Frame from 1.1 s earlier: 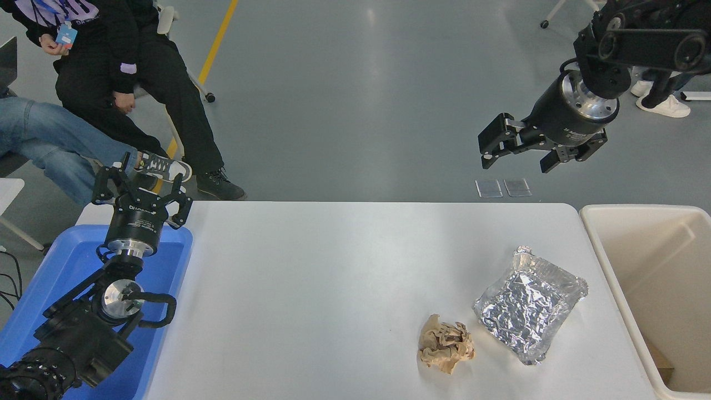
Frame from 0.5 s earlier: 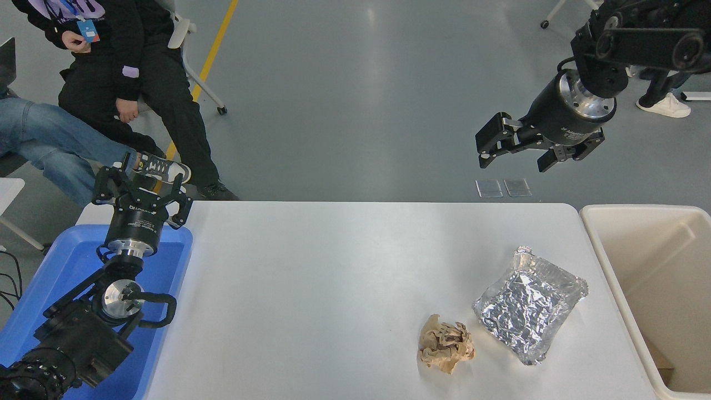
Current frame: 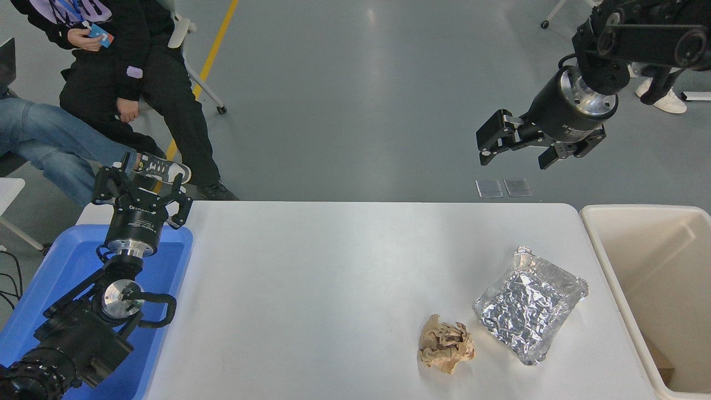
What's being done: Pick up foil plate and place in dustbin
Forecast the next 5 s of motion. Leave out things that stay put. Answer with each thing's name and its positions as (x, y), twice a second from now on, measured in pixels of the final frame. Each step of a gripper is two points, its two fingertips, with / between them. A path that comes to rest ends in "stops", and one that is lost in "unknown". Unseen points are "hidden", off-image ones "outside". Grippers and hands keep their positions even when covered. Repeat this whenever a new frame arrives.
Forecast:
aluminium foil plate: (530, 304) (530, 304) (530, 304) (530, 304) (530, 304) (530, 304) (528, 307) (525, 305) (521, 257) (511, 204) (511, 188)
robot's right gripper: (488, 158)/(542, 162) (484, 159)/(538, 167) (495, 216)/(546, 226) (526, 276)/(574, 293) (546, 304)/(590, 326) (549, 309)/(579, 328) (557, 319)/(557, 319) (558, 317)/(558, 317) (565, 269)/(565, 269) (552, 206)/(552, 206) (551, 178)/(551, 178)

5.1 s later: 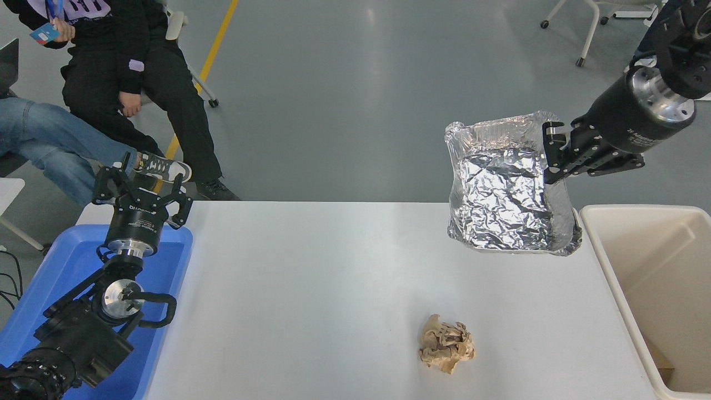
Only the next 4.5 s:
aluminium foil plate: (511, 184) (562, 173) (630, 216) (658, 236) (688, 259) (710, 274) hidden hidden hidden hidden
robot's right gripper: (552, 177)/(552, 177) (606, 171)/(606, 171) (670, 222)/(670, 222) (703, 249)/(703, 249) outside outside outside (669, 233)/outside (573, 230)/(625, 253) (506, 201)/(563, 208)

